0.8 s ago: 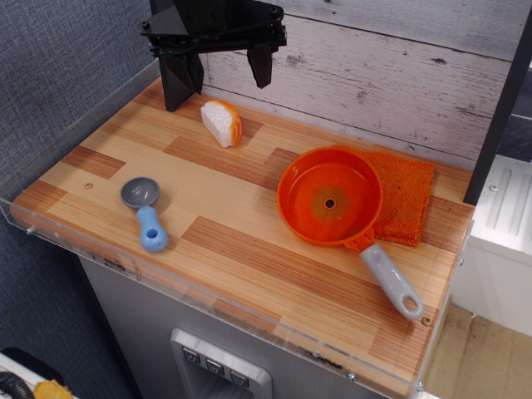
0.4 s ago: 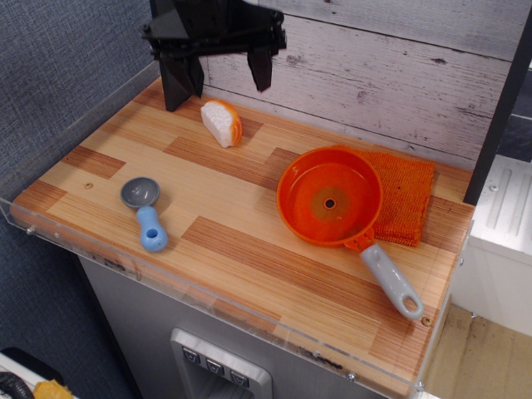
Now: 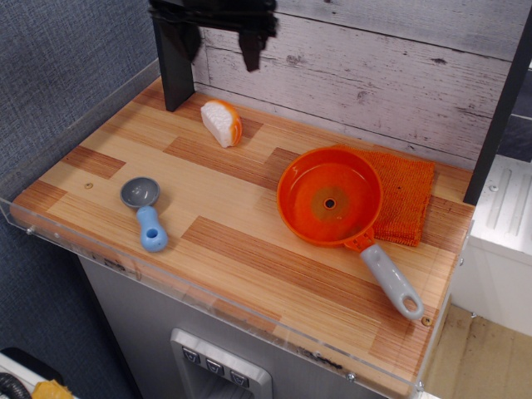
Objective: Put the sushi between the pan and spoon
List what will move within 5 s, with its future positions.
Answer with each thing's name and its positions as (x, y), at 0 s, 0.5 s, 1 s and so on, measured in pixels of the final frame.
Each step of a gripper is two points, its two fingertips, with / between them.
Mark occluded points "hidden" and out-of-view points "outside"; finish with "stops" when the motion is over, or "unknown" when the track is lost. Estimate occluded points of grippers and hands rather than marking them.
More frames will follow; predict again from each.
salmon sushi: (222, 123) (222, 123) (222, 123) (222, 123) (224, 123) (226, 113) (227, 102) (236, 93) (250, 84) (248, 109) (235, 157)
black gripper: (190, 62)/(252, 72) (174, 66)/(237, 62) (183, 99)/(242, 88) (201, 122)/(255, 112) (205, 144)/(255, 135) (207, 132)/(253, 125) (209, 120)/(252, 116) (217, 110)/(261, 109) (229, 103)/(276, 105) (226, 128)/(273, 134) (213, 174)/(257, 186)

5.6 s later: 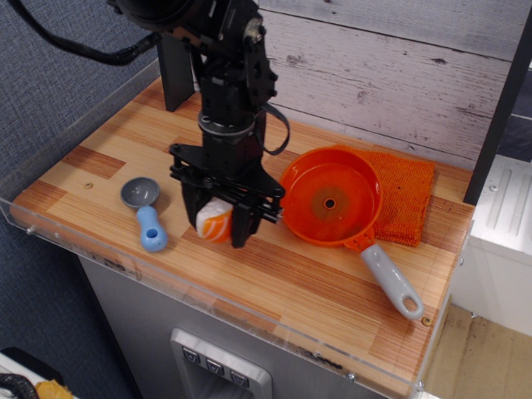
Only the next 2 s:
salmon sushi: (220, 214) (222, 222) (224, 229) (226, 227) (228, 225)
black gripper: (197, 229)/(238, 248) (194, 233)/(239, 254) (192, 238)/(239, 259) (213, 196)/(262, 218) (231, 130)/(280, 155)

